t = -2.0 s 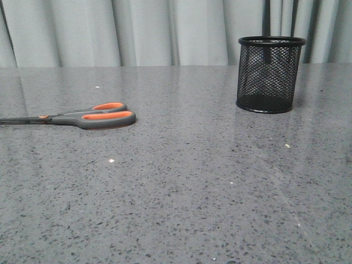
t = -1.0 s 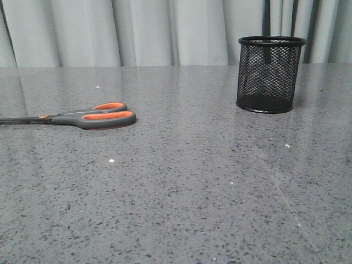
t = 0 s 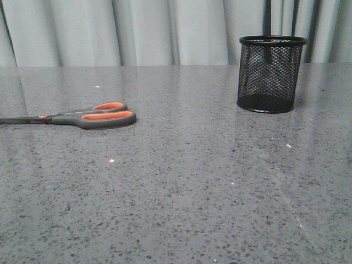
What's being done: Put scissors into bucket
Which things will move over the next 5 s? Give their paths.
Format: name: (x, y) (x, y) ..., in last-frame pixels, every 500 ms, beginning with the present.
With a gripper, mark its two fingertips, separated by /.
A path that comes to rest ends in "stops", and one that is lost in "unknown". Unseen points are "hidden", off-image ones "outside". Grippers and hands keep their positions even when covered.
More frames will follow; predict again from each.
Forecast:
grey and orange scissors: (71, 117) (71, 117) (71, 117) (71, 117) (71, 117) (71, 117) (71, 117) (71, 117) (71, 117) (72, 101) (73, 80)
robot's left gripper: outside outside (14, 27)/(9, 43) (43, 86)/(28, 102) (73, 80)/(67, 91) (63, 92)/(55, 102) (57, 89)/(42, 107) (70, 104)/(57, 119) (59, 110)/(48, 123) (61, 115)/(53, 124) (62, 117)/(58, 122)

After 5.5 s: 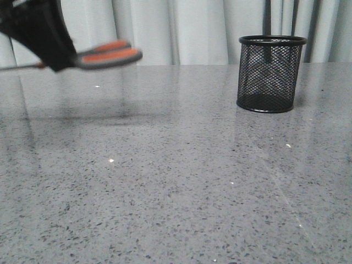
grey and orange scissors: (74, 60) hidden hidden hidden hidden hidden (277, 8) (294, 35) (296, 37) stops
robot's left gripper: (58, 58)/(54, 64) outside outside outside outside outside stops

